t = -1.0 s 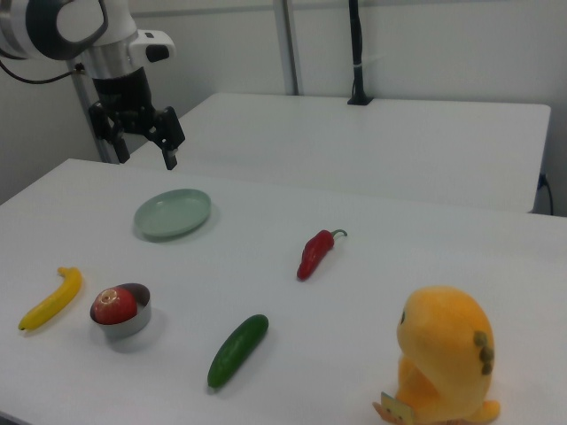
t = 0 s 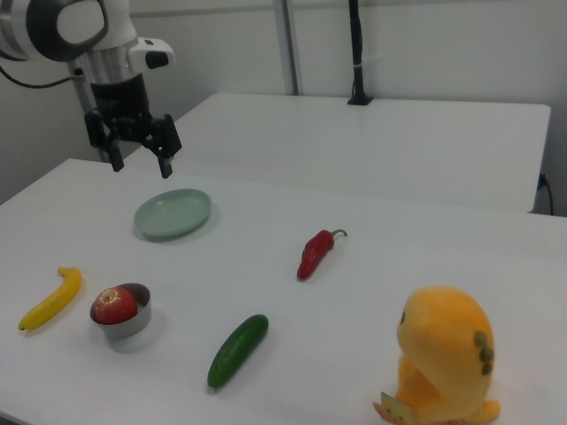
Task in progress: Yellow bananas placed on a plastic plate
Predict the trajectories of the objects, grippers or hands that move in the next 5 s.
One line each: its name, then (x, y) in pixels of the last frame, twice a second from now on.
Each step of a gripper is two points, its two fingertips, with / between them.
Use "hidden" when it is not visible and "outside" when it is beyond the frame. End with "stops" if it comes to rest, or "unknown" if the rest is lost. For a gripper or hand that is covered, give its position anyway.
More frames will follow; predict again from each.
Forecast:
yellow banana: (55, 300) (55, 300) (55, 300) (55, 300) (55, 300) (56, 301) (58, 302) (60, 303) (62, 289) (98, 241) (141, 196)
gripper: (166, 177)/(122, 171) (141, 216)/(90, 211) (98, 264)/(46, 262) (69, 271)/(19, 271) (59, 267)/(18, 265) (73, 284)/(36, 279) (81, 300)/(49, 296) (73, 303)/(60, 302) (75, 294)/(64, 293) (101, 237)/(91, 235) (157, 197)/(147, 194)

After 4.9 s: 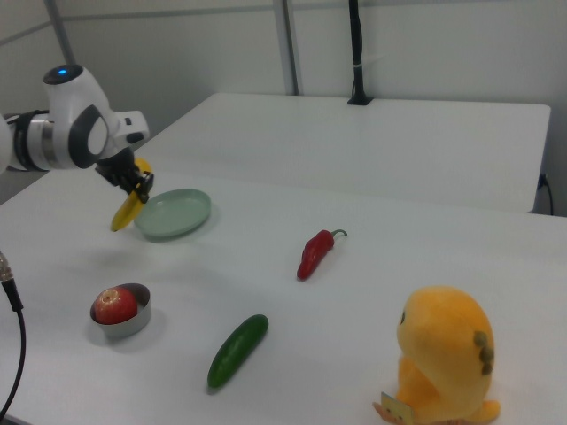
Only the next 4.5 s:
yellow banana: (136, 196) (167, 196) (183, 199) (186, 206) stops
gripper: (148, 200)/(138, 197) (187, 189)/(178, 186) (189, 203)/(180, 200) (190, 204)/(178, 200) (195, 201)/(171, 192) (193, 166)/(162, 156) (170, 146)/(138, 138) (159, 160)/(129, 149) (163, 169)/(129, 158) (171, 166)/(130, 160)

